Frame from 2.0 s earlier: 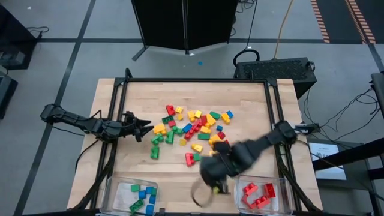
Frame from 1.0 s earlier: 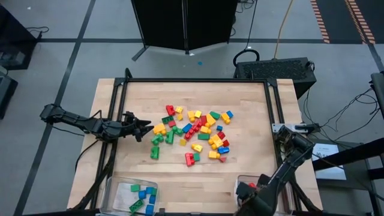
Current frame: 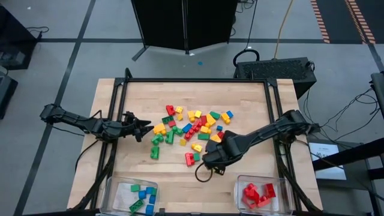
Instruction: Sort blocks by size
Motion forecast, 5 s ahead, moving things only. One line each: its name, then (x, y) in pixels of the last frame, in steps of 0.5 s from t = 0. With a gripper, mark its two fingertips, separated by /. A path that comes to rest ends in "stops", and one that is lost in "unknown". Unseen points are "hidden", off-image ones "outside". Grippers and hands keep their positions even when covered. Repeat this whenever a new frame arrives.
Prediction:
small red block: hidden hidden hidden hidden hidden (158, 178) (155, 188) (152, 195) stops
robot's right gripper: (218, 161)/(223, 146) (223, 166)/(226, 152) (221, 163)/(224, 154) (222, 162)/(223, 160) (175, 171)/(175, 168) (144, 189)/(144, 186) (147, 196)/(146, 189) (171, 168)/(171, 158) (202, 153)/(203, 144) (195, 166)/(194, 155) (197, 164)/(196, 152)

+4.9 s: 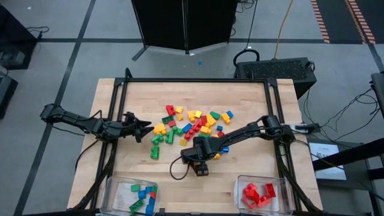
small green block: hidden hidden hidden hidden (147, 180) (148, 191) (146, 196) stops
robot's right gripper: (197, 165)/(196, 153) (195, 160)/(194, 150) (197, 160)/(197, 154) (162, 160)/(163, 153) (141, 188)/(138, 181) (146, 195)/(144, 189) (147, 191)/(145, 180) (182, 151)/(180, 140) (182, 147)/(176, 138) (185, 147)/(178, 140) (188, 141)/(182, 136)

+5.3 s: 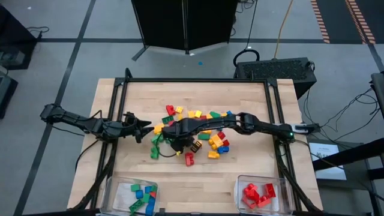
robot's right gripper: (185, 139)/(183, 138) (187, 141)/(184, 137) (186, 141)/(178, 135) (180, 150)/(171, 145) (182, 144)/(175, 138) (182, 144)/(178, 140) (182, 144)/(179, 140) (202, 160)/(203, 154) (240, 193)/(243, 188) (257, 197)/(265, 190) (232, 178)/(241, 168)

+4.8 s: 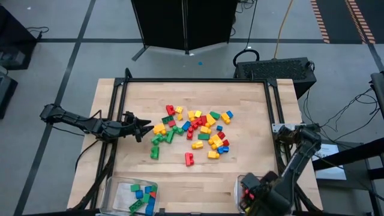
small blue block: (226, 149) (226, 149) hidden hidden hidden hidden hidden hidden hidden hidden (245, 184)
robot's right gripper: (248, 195)/(258, 185) (228, 154)/(234, 145) (223, 149)/(228, 141) (226, 152)/(230, 141) (223, 154)/(226, 143) (225, 154)/(227, 149) (225, 154)/(226, 151) (246, 184)/(248, 181) (253, 194)/(259, 184) (227, 161)/(239, 156) (226, 142)/(237, 137)

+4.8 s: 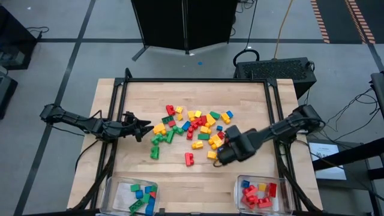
small red block: (221, 135) hidden hidden hidden hidden hidden hidden hidden hidden hidden (269, 192)
large yellow block: (215, 141) (215, 141) (214, 142) hidden hidden hidden hidden (218, 133) stops
robot's right gripper: (229, 144)/(240, 138) (225, 143)/(236, 139) (222, 141)/(233, 139) (226, 142)/(235, 140) (226, 141)/(232, 140) (228, 141)/(229, 140) (227, 147)/(227, 147) (256, 181)/(256, 181) (247, 171)/(251, 168) (244, 128)/(255, 127) (237, 125)/(246, 129)

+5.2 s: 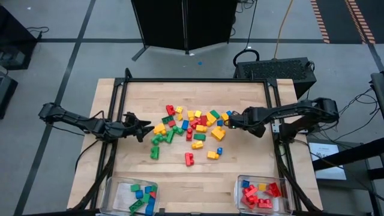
small red block: hidden hidden hidden hidden hidden hidden hidden (250, 188) hidden (241, 190) (241, 190)
robot's right gripper: (239, 122)/(247, 127) (237, 120)/(244, 126) (237, 123)/(245, 129) (239, 125)/(243, 129) (238, 125)/(242, 127) (225, 133)/(229, 132) (255, 174)/(260, 173) (257, 193)/(266, 190) (227, 163)/(238, 159) (216, 130)/(224, 121) (219, 135)/(227, 126)

